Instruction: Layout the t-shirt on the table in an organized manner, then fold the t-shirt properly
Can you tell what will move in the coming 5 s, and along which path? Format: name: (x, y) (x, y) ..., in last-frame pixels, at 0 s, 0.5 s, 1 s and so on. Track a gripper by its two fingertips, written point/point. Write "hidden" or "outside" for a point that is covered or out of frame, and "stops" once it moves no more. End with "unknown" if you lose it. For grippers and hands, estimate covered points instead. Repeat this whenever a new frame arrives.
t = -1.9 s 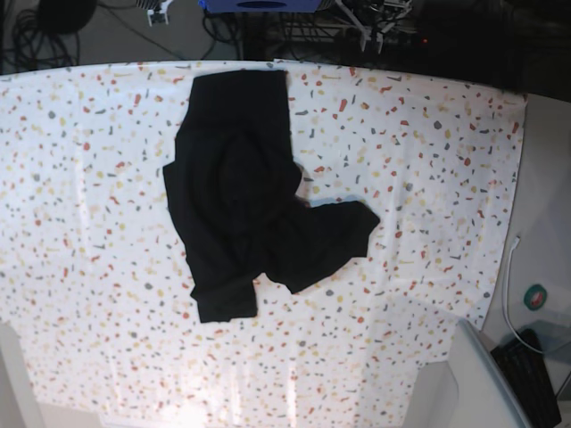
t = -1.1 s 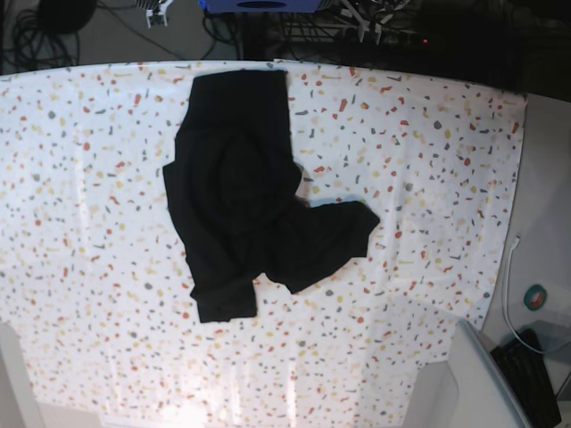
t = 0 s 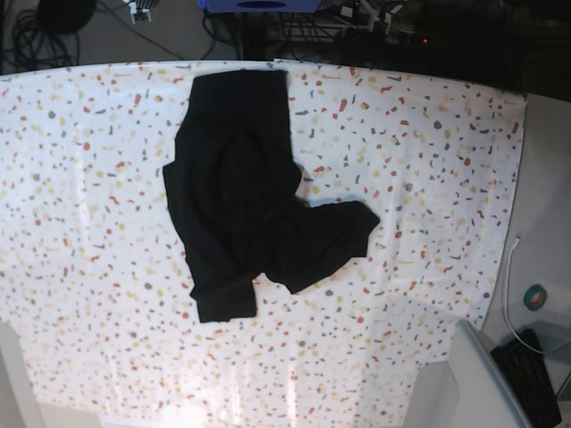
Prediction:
black t-shirt: (251, 199) (251, 199) (251, 199) (251, 199) (251, 199) (251, 199) (198, 228) (152, 252) (152, 252) (152, 246) (127, 230)
robot's left gripper: outside outside (460, 59)/(459, 59) (520, 122)/(494, 129) (535, 164)/(508, 172) (519, 170)/(519, 170) (511, 168)/(511, 168) (513, 164)/(513, 164) (509, 161)/(504, 163) (467, 178)/(461, 180) (422, 196)/(416, 197)
robot's right gripper: outside outside (51, 51)/(51, 51) (152, 207)/(138, 207) (302, 188)/(284, 197) (240, 125)/(238, 126) (62, 231)/(62, 231) (120, 237)/(103, 238) (207, 260)/(170, 265) (173, 240)/(170, 240) (67, 156)/(65, 156)

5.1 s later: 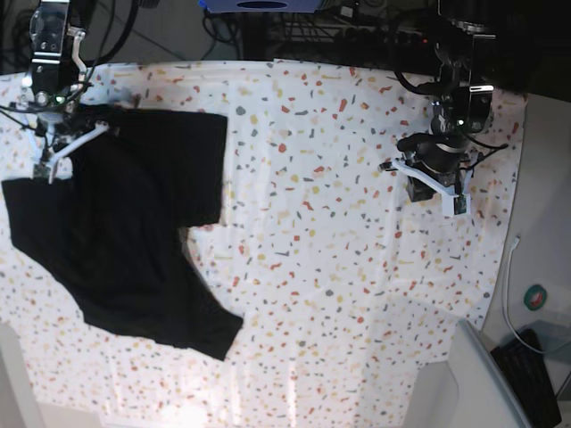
black t-shirt: (123, 227) (119, 220) (119, 220) (119, 220) (124, 216) (145, 200) (152, 194) (152, 193) (159, 192) (165, 187) (168, 185)
robot's left gripper: (422, 198)/(416, 199) (460, 186)/(417, 191) (459, 184)/(415, 189) (459, 185)/(415, 190) (458, 188)/(414, 193) (419, 227)/(373, 230) (292, 253)/(243, 241) (263, 221)/(226, 206) (286, 219)/(285, 218) (298, 175)/(297, 175) (297, 179)/(296, 179)
robot's right gripper: (64, 144)/(63, 144) (127, 240)/(100, 238) (146, 289)/(122, 291) (188, 301)/(156, 301) (198, 271)/(197, 272) (267, 179)/(266, 179) (195, 215)/(177, 220) (99, 216)/(82, 214) (93, 165)/(77, 161) (79, 131)/(45, 120) (79, 121)/(69, 116)

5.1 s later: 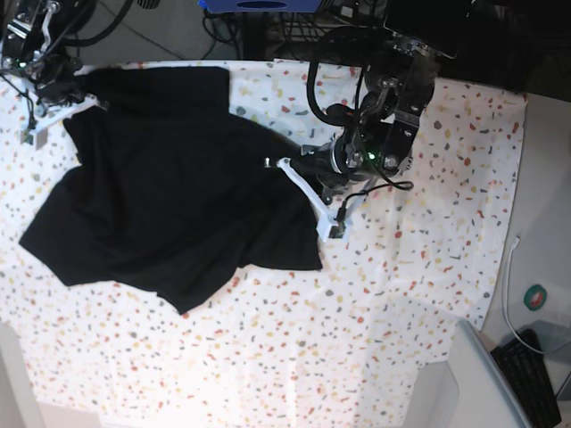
black t-shirt: (169, 185) (171, 282) (175, 273) (179, 265) (181, 257) (179, 251) stops
robot's left gripper: (304, 187)/(303, 187) (301, 358)/(300, 358) outside (315, 238)/(314, 238) (322, 200)/(312, 201) (357, 261)/(307, 265) (314, 298)/(270, 289) (294, 279)/(276, 273) (297, 270)/(281, 264) (298, 274)/(272, 264) (293, 280)/(262, 269)
robot's right gripper: (76, 119)/(74, 118) (4, 304)/(2, 303) outside (28, 227)/(26, 227) (39, 193)/(37, 192) (44, 202)/(18, 191) (47, 213)/(20, 202) (56, 210)/(30, 199) (101, 230)/(81, 224) (99, 212)/(98, 212) (99, 211)/(98, 211)

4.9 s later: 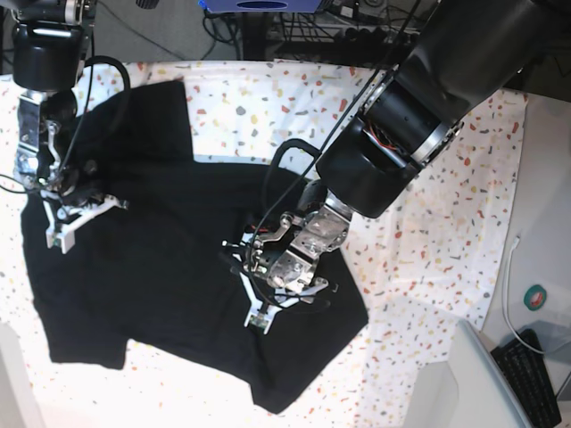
black t-shirt: (178, 250) (178, 250) (178, 250) (188, 246) (200, 245) (217, 236) stops
robot's left gripper: (292, 280)/(261, 269) (304, 270)/(274, 259) (301, 263)/(285, 257) (315, 252)/(314, 252) (381, 209)/(381, 209) (384, 158)/(383, 158) (404, 122)/(374, 143) (455, 143)/(429, 167) (445, 155)/(422, 179) (435, 162)/(434, 162) (446, 179)/(446, 179)
robot's right gripper: (99, 211)/(98, 211) (98, 211)/(97, 211) (98, 211)/(97, 211) (98, 211)/(97, 211) (99, 211)/(98, 210) (99, 210)/(98, 210) (98, 208)/(98, 208) (110, 216)/(77, 209) (63, 180)/(39, 163) (68, 139)/(45, 122) (60, 157)/(60, 157)

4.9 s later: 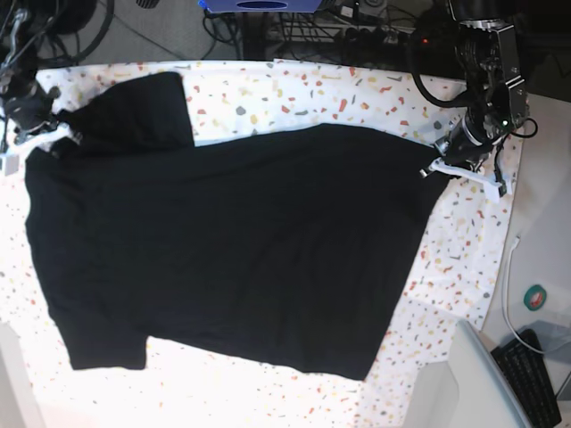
black t-shirt: (220, 233) (219, 242) (220, 246) (220, 246) (220, 246) (223, 237) (221, 221) (222, 210) (225, 204) (226, 212) (224, 227)
robot's left gripper: (446, 175)/(445, 176) (449, 194)/(448, 195) (433, 210)/(432, 211) (434, 208)/(433, 209) (440, 205)/(439, 206) (448, 205)/(447, 206) (451, 176)/(450, 177) (449, 130)/(448, 130) (449, 108)/(448, 109) (447, 130)/(446, 130) (427, 180)/(426, 181)
robot's right gripper: (64, 157)/(57, 153) (47, 189)/(47, 189) (39, 223)/(38, 223) (90, 143)/(64, 123) (117, 145)/(96, 134) (73, 123)/(72, 123) (36, 113)/(35, 112) (25, 98)/(24, 97) (48, 97)/(47, 96) (70, 148)/(69, 148) (79, 200)/(78, 199)

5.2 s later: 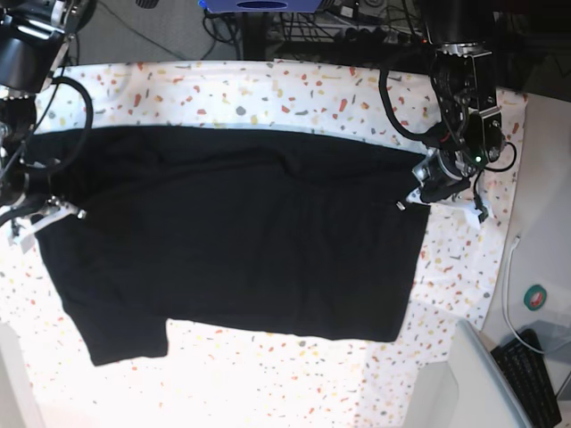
black t-shirt: (223, 233) (223, 236) (222, 237) (221, 238) (221, 238) (222, 238) (222, 237) (232, 199) (236, 191) stops
robot's left gripper: (428, 193)/(427, 193) (425, 199)/(424, 200) (421, 207)/(420, 208) (451, 210)/(419, 237) (446, 151)/(423, 182) (436, 174)/(423, 194) (431, 180)/(430, 181) (451, 138)/(450, 139) (455, 129)/(453, 130) (502, 115)/(487, 141) (508, 160)/(508, 160)
robot's right gripper: (73, 207)/(72, 206) (83, 225)/(82, 225) (81, 227)/(80, 227) (44, 224)/(26, 208) (37, 136)/(23, 114) (41, 157)/(38, 131) (37, 147)/(36, 146) (32, 119)/(31, 117) (35, 107)/(34, 106) (21, 99)/(19, 79) (39, 235)/(25, 221)

